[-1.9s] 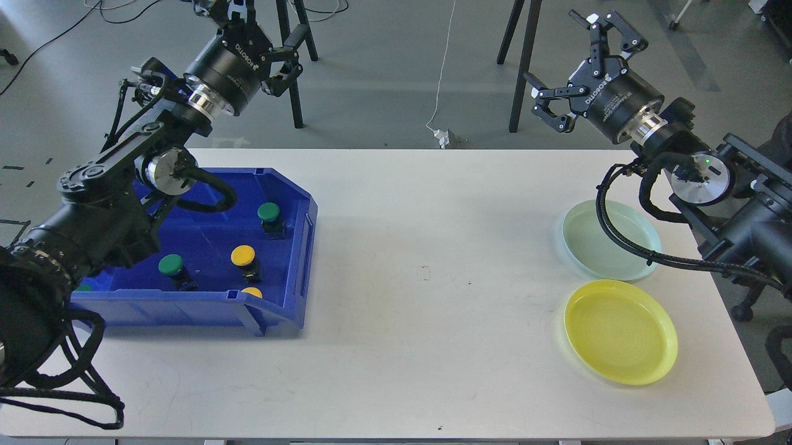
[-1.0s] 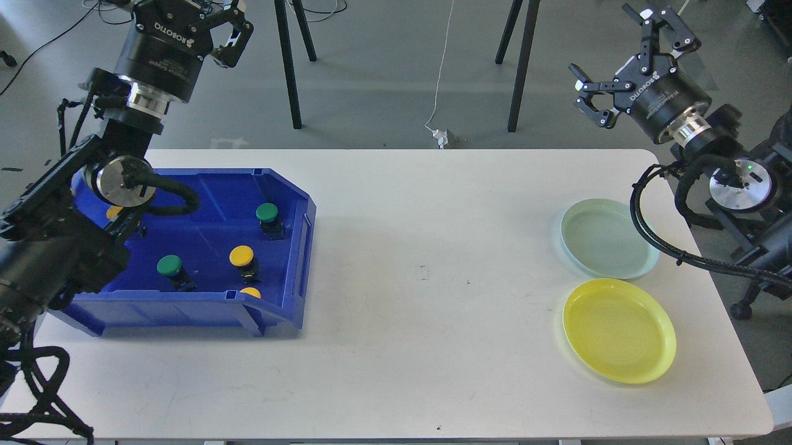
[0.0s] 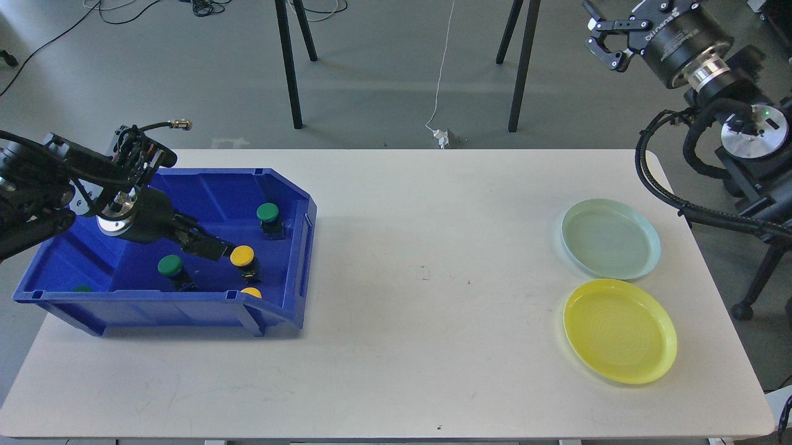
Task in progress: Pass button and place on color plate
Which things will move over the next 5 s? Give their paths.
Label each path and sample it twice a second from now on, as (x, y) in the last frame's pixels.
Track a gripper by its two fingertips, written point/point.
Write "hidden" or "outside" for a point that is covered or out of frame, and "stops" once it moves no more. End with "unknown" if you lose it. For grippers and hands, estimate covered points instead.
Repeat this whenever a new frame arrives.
yellow push button: (246, 263) (246, 263) (246, 263) (249, 263) (254, 194) (340, 137) (394, 123) (393, 126) (392, 128) (401, 117) (458, 151)
robot's left gripper: (222, 248)/(186, 225) (260, 259)/(224, 243) (265, 263)/(230, 247) (251, 264)/(229, 254) (239, 234)/(237, 233) (339, 107)/(339, 109) (387, 120)/(387, 122) (388, 122)/(387, 124) (386, 123)/(385, 126) (383, 113)/(378, 141) (377, 107)/(371, 140)
robot's right gripper: outside (645, 18)/(596, 70) (656, 24)/(606, 76) (656, 36)/(607, 86) (659, 37)/(609, 86) (570, 63)/(535, 122) (444, 94)/(426, 158) (402, 108)/(392, 158) (391, 127)/(390, 132) (394, 124)/(394, 125) (468, 115)/(467, 115)

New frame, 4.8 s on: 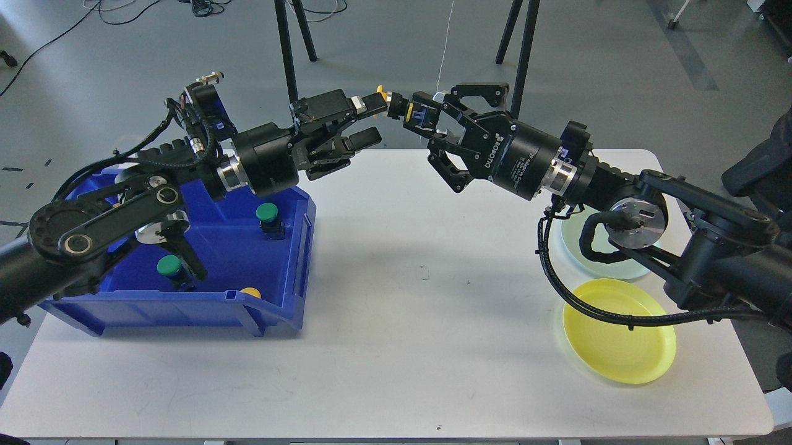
yellow push button: (410, 110) (538, 219) (616, 291) (624, 314) (622, 325) stops
green push button: (176, 273) (176, 273) (176, 273) (176, 273) (176, 273) (176, 273) (176, 274) (180, 264) (249, 209) (363, 152) (370, 153)
robot's left gripper: (379, 110)/(374, 142) (309, 91)/(303, 123) (190, 208)/(155, 199) (156, 253)/(119, 240) (181, 265)/(146, 252) (182, 267)/(147, 256) (186, 273)/(159, 265) (174, 256)/(174, 256) (225, 162)/(225, 162) (350, 141)/(350, 141) (355, 143)/(355, 144)
robot's right gripper: (414, 109)/(414, 109) (582, 207)/(582, 208) (620, 291)/(615, 299) (653, 289)/(616, 332) (657, 294)/(619, 336) (659, 294)/(619, 334) (662, 297)/(621, 338) (669, 290)/(626, 330) (671, 145)/(626, 199) (474, 122)/(461, 181) (395, 118)/(385, 178)

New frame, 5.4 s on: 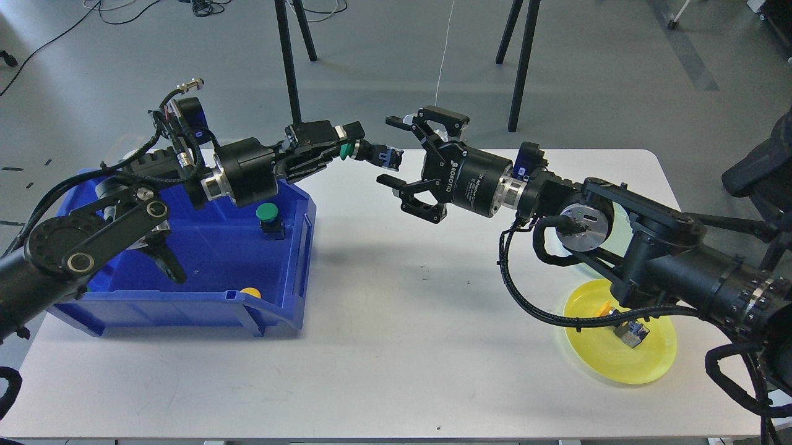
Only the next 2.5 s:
green push button: (371, 153) (370, 153) (400, 144) (537, 140) (631, 228) (632, 251)
robot's left gripper: (355, 142)/(355, 143) (355, 142)/(355, 143) (354, 126)/(344, 150) (352, 125)/(342, 150) (351, 123)/(341, 149) (308, 73)/(316, 114)
robot's right gripper: (383, 129)/(377, 168) (379, 149)/(379, 149) (378, 139)/(378, 139) (604, 156)/(604, 157) (645, 224)/(623, 240) (645, 173)/(601, 206)

